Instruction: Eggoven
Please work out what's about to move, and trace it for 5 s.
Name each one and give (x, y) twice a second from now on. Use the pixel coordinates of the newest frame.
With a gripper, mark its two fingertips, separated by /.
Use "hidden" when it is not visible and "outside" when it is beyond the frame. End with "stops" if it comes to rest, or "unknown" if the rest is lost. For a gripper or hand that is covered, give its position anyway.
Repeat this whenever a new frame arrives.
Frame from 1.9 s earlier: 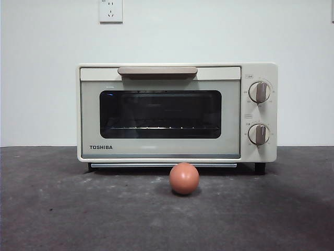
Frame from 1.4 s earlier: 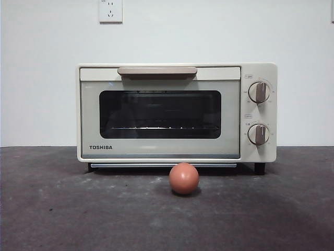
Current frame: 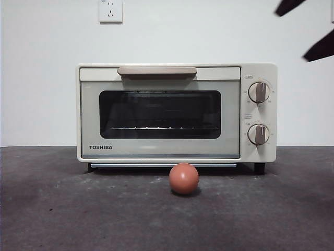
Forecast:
brown egg: (184, 179) (184, 179) (184, 179) (184, 179) (188, 178) (182, 144) (233, 50) hidden hidden hidden hidden
oven door with glass window: (160, 112) (160, 112) (160, 112) (160, 112) (160, 112) (160, 112) (160, 112) (160, 112) (160, 112) (159, 116) (157, 142)
left gripper: outside outside outside outside outside (1, 8)/(2, 5) (73, 21)/(75, 17) (124, 46)/(127, 42) (147, 66)/(150, 63) (168, 82)/(172, 79) (177, 72)/(181, 68)
right gripper: (277, 14)/(305, 59) (193, 112)/(230, 130) (166, 160)/(204, 168) (167, 173)/(205, 180) (170, 183)/(201, 188) (164, 149)/(196, 156) (210, 54)/(243, 67) outside outside outside outside

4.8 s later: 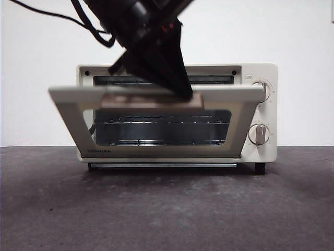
brown egg: hidden (270, 10) (206, 83) (199, 118) (201, 123) (203, 123) (204, 123) (204, 123) (204, 123) (204, 121) (202, 115)
oven door with glass window: (158, 121) (155, 167) (154, 169) (154, 169) (154, 169) (154, 169) (154, 169) (154, 169) (154, 169) (156, 163) (158, 130)
left gripper: (188, 100)/(192, 96) (163, 38)/(167, 34) (50, 7)/(53, 3) (1, 4)/(2, 2) outside outside outside (20, 48)/(23, 43) (35, 158)/(38, 153) (57, 175)/(60, 171) (82, 139)/(83, 135)
right gripper: outside (247, 16)/(279, 29) (188, 85)/(217, 93) (184, 122)/(210, 126) (187, 127)/(213, 130) (183, 133)/(214, 135) (182, 122)/(215, 124) (206, 56)/(237, 66) outside outside outside

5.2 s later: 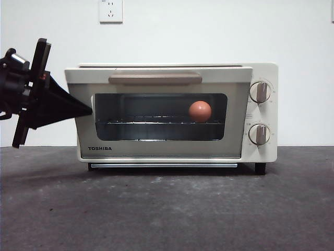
left gripper: (91, 114)/(92, 109) (91, 92)/(92, 88) (60, 61)/(61, 56) (10, 36)/(11, 31) outside outside outside outside outside outside outside
right gripper: outside outside outside (281, 36)/(296, 46) (283, 36)/(293, 45) (284, 37)/(289, 43) stops

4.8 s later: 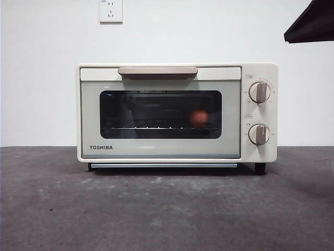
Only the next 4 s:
right gripper: (284, 36)/(289, 42) (285, 35)/(289, 42) (308, 25)/(313, 30) outside outside outside outside outside outside

